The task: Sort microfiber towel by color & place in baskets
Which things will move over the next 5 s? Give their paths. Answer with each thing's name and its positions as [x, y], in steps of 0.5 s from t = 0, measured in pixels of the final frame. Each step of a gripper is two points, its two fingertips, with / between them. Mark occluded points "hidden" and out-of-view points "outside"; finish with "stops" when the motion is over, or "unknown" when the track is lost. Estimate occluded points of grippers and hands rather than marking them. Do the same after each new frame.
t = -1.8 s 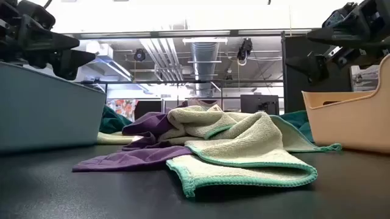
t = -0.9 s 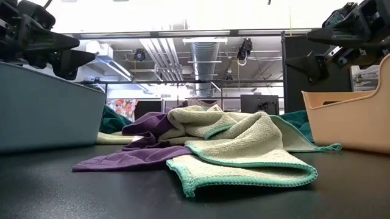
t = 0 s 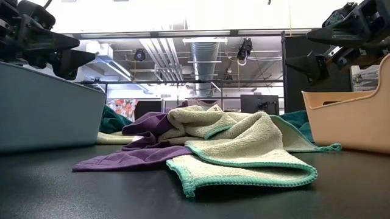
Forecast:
pale yellow towel: [127, 135] [127, 135] [127, 135] [127, 135] [127, 135] [127, 135] [127, 135] [127, 135] [127, 135] [132, 126] [133, 108]
left gripper: [80, 43]/[96, 57] [80, 43]/[96, 57] [81, 38]/[96, 53] [91, 43]/[104, 53] [107, 55]/[117, 56] [123, 69]/[128, 64] [134, 96]/[131, 92] [145, 123]/[134, 120] [146, 131]/[138, 130] [151, 111]/[148, 110] [144, 68]/[142, 67]
right gripper: [306, 35]/[285, 61] [311, 21]/[288, 50] [327, 6]/[298, 23] [333, 0]/[302, 12] [333, 0]/[301, 13] [332, 0]/[300, 13] [329, 0]/[299, 16] [327, 0]/[298, 19] [326, 0]/[297, 20] [321, 0]/[297, 22] [312, 0]/[295, 26]

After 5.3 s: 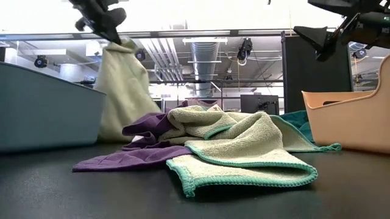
pale yellow towel: [126, 99] [116, 80] [59, 46] [2, 12] [82, 46] [28, 44] [43, 60] [58, 87] hidden hidden hidden
left gripper: [121, 44]/[119, 43] [114, 14]/[112, 13] outside outside outside outside outside [60, 60]/[57, 58] [59, 91]/[56, 89] [62, 107]/[59, 105] [68, 121]/[64, 119]

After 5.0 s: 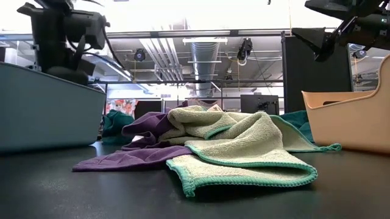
yellow towel with green trim: [243, 148] [243, 148] [243, 148] [243, 148] [243, 148] [243, 148] [243, 148] [242, 148] [242, 146] [284, 107] [244, 56]
purple towel: [152, 141] [152, 141] [152, 141] [152, 141] [152, 141] [152, 141] [152, 141] [152, 141] [152, 139] [185, 130] [199, 134]
left gripper: [68, 120]/[65, 119] [61, 132]/[54, 129] [69, 119]/[53, 116] [82, 99]/[63, 94] [107, 69]/[97, 58] [129, 44]/[127, 28] [136, 50]/[133, 36] [142, 55]/[139, 41] [149, 50]/[146, 37] stops
right gripper: [304, 4]/[291, 30] [304, 4]/[291, 30] [304, 4]/[291, 30] [304, 4]/[291, 30] [304, 5]/[291, 31] [300, 13]/[288, 37] [273, 67]/[265, 77] [250, 116]/[246, 113] [253, 116]/[249, 113] [259, 32]/[255, 30] [225, 9]/[222, 8]

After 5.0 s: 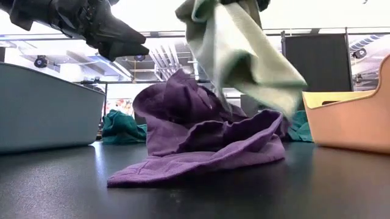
yellow towel with green trim: [241, 52] [212, 91] [202, 104] [193, 116] [183, 129] [176, 109] [169, 89] [103, 62] [55, 65] hidden hidden
purple towel: [200, 134] [207, 141] stops
left gripper: [149, 52]/[146, 40] [149, 53]/[146, 41] [159, 77]/[155, 68] [169, 102]/[164, 96] [180, 127]/[172, 123] [174, 103]/[169, 100] [169, 80]/[166, 77] [104, 44]/[102, 42] [43, 42]/[40, 39] [17, 61]/[15, 58] [0, 85]/[0, 83]
right gripper: [222, 7]/[219, 6] [199, 63]/[197, 60] [206, 59]/[205, 52] [212, 55]/[213, 44] [219, 51]/[221, 35] [222, 55]/[223, 43] [225, 59]/[226, 51] [224, 64]/[225, 54] [224, 63]/[225, 53] [227, 70]/[228, 60] [230, 78]/[232, 70]

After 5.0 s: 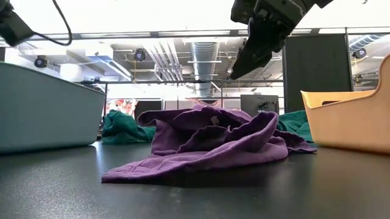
yellow towel with green trim: hidden [35, 68] [64, 62] [69, 58] [80, 45] [83, 58] [85, 78] [87, 84] [90, 87] [85, 92] hidden
blue plastic basket: [48, 110] [49, 108] [57, 107] stops
left gripper: [0, 85]/[0, 83] [38, 57]/[35, 55] [87, 54]/[84, 52] [97, 43]/[94, 42] [107, 25]/[103, 23] [86, 53]/[82, 50] [57, 92]/[52, 89] [69, 90]/[67, 86] [90, 78]/[94, 71] [85, 88]/[90, 83] [32, 109]/[38, 106]
right gripper: [230, 78]/[232, 70] [224, 71]/[224, 61] [223, 71]/[224, 61] [227, 76]/[228, 66] [228, 78]/[229, 68] [229, 79]/[230, 69] [231, 80]/[232, 71] [231, 80]/[232, 71] [230, 80]/[232, 71] [232, 82]/[233, 74] [235, 87]/[236, 80]

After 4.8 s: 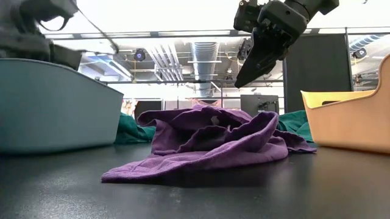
dark teal towel: [291, 127] [291, 127] [291, 127] [291, 127] [291, 127] [291, 127] [291, 127] [291, 128] [288, 127] [273, 118] [263, 69]
left gripper: [34, 106]/[40, 103] [30, 113]/[37, 109] [41, 107]/[46, 104] [50, 101]/[55, 98] [59, 87]/[63, 84] [67, 74]/[71, 71] [65, 85]/[69, 81] [63, 95]/[66, 91] [66, 97]/[70, 93] [94, 65]/[95, 60] [105, 42]/[105, 32]
right gripper: [235, 87]/[236, 80] [235, 88]/[236, 80] [235, 88]/[236, 81] [235, 89]/[236, 81] [235, 88]/[235, 80] [235, 87]/[234, 79] [253, 103]/[251, 98] [271, 120]/[267, 116] [282, 128]/[278, 126] [269, 106]/[265, 104] outside

